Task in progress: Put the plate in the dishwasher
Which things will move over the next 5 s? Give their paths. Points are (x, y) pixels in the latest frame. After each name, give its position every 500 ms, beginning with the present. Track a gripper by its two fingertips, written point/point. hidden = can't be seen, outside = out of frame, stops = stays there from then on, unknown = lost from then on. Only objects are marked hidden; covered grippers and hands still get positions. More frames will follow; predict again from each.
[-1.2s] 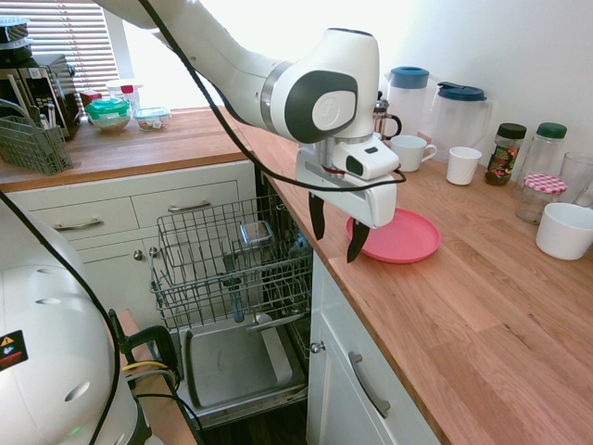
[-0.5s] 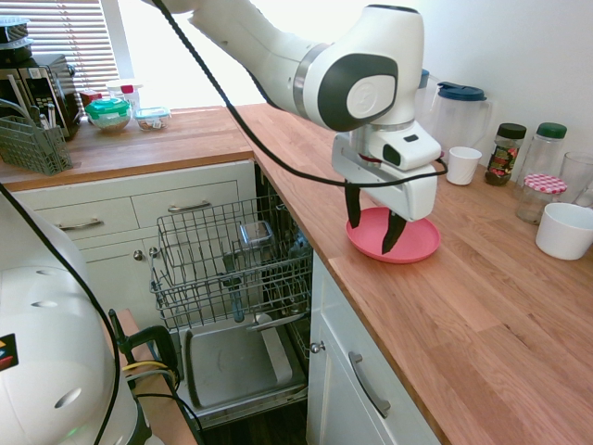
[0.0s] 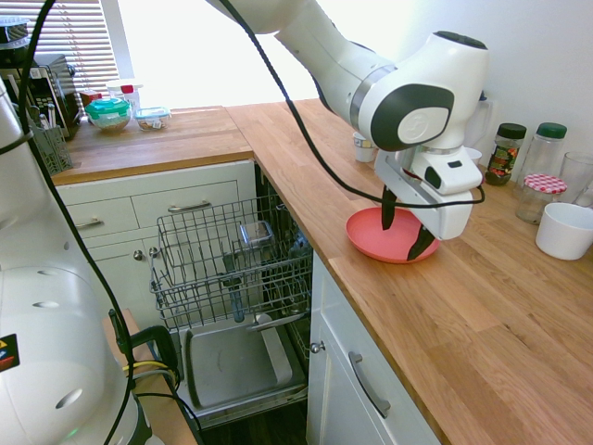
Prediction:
pink plastic plate: (393, 235) (393, 235) (393, 235) (390, 233) (387, 230) (386, 228) (383, 205) (352, 158) (294, 134) (270, 131) (250, 122)
gripper: (412, 258)/(389, 229) (415, 266)/(397, 234) (416, 268)/(398, 236) (415, 266)/(400, 239) (411, 262)/(404, 248) (409, 254)/(408, 253) (423, 214)/(423, 214) (384, 139)/(384, 139) (305, 109)/(305, 109) (294, 100)/(294, 100) (259, 84)/(259, 84)

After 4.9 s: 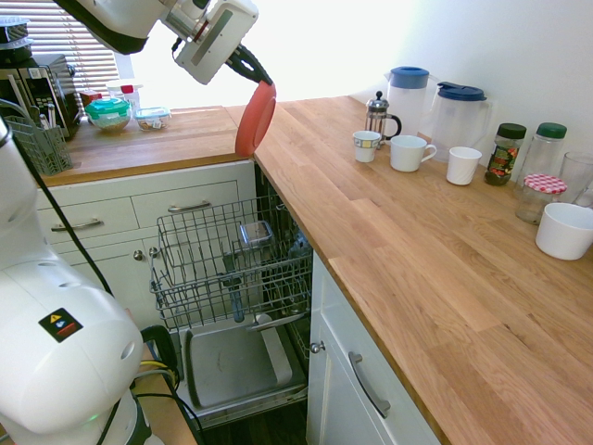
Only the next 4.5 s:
pink plastic plate: (256, 119) (237, 130) (235, 139) (213, 169) (211, 193) (215, 215) (216, 225) (216, 235) (214, 237) (214, 240)
gripper: (267, 82)/(267, 82) (242, 91)/(242, 91) (230, 106)/(230, 106) (207, 138)/(207, 138) (208, 161)/(208, 161) (215, 185)/(215, 185) (216, 196)/(216, 196) (214, 205)/(214, 205) (210, 206)/(210, 206) (211, 205)/(207, 211)

